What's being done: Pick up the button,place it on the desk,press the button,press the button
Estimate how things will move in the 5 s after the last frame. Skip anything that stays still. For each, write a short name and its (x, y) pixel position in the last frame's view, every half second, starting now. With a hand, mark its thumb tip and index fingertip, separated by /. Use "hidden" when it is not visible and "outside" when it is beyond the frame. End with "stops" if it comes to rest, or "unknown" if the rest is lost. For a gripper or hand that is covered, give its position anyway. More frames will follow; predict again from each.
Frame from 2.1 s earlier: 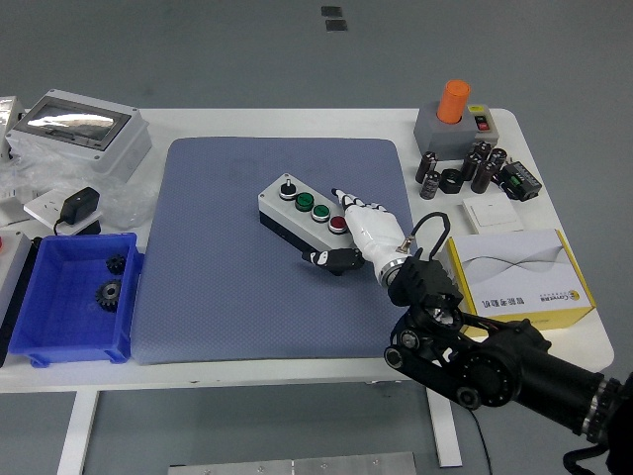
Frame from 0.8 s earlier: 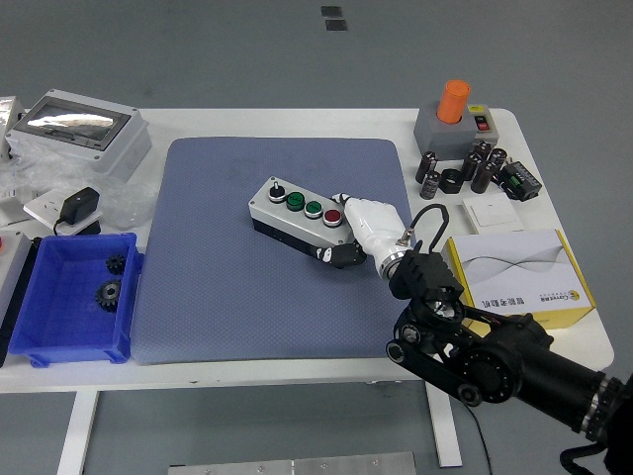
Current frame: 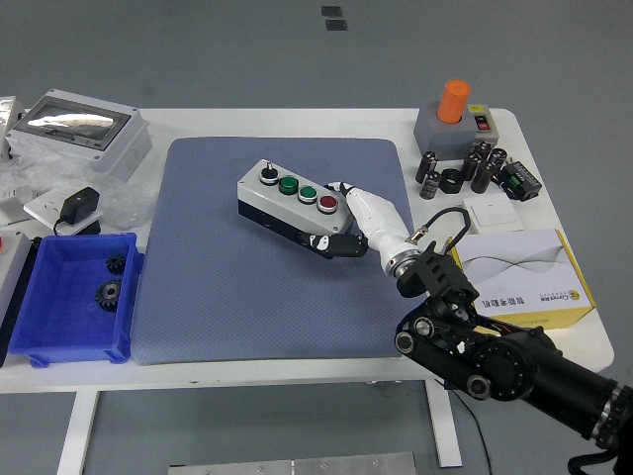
grey push-button control box: (294, 206) (255, 236) (254, 265) (258, 271) (259, 271) stops
white and black robot hand: (299, 237)/(325, 187) (275, 269)/(283, 206) (275, 296)/(278, 236) (281, 300)/(279, 239) (283, 300)/(280, 239) (284, 299)/(279, 236) (289, 297)/(278, 228) (302, 289)/(287, 215) (326, 271)/(308, 191) (330, 258)/(308, 219) (324, 256)/(302, 240)

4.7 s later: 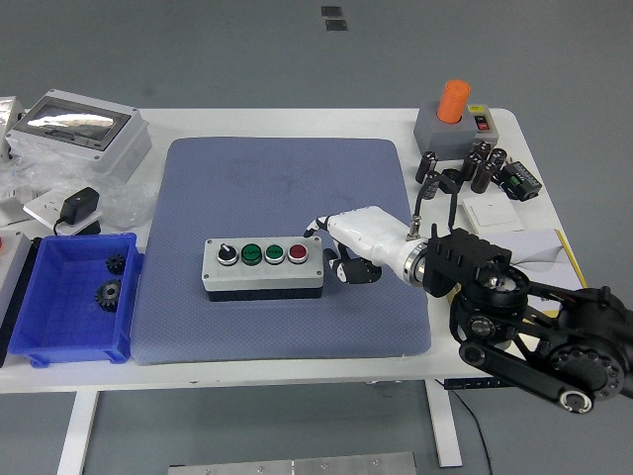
white and black robot hand: (327, 251)/(305, 235) (322, 259)/(300, 244) (321, 271)/(300, 252) (318, 211)/(290, 188) (400, 185)/(395, 142) (473, 171)/(490, 117) (498, 159)/(518, 113) (518, 154)/(535, 109) (534, 146)/(547, 110) (552, 144)/(565, 109) (553, 144)/(566, 112)

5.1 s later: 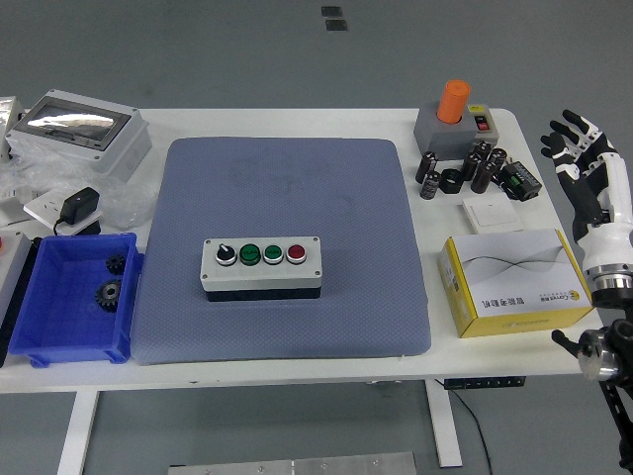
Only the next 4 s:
white and black robot hand: (553, 144)/(565, 113) (553, 142)/(563, 111) (552, 131)/(559, 101) (552, 125)/(558, 96) (552, 131)/(558, 102) (551, 132)/(564, 100) (549, 132)/(565, 100) (544, 134)/(561, 101) (541, 135)/(558, 103)

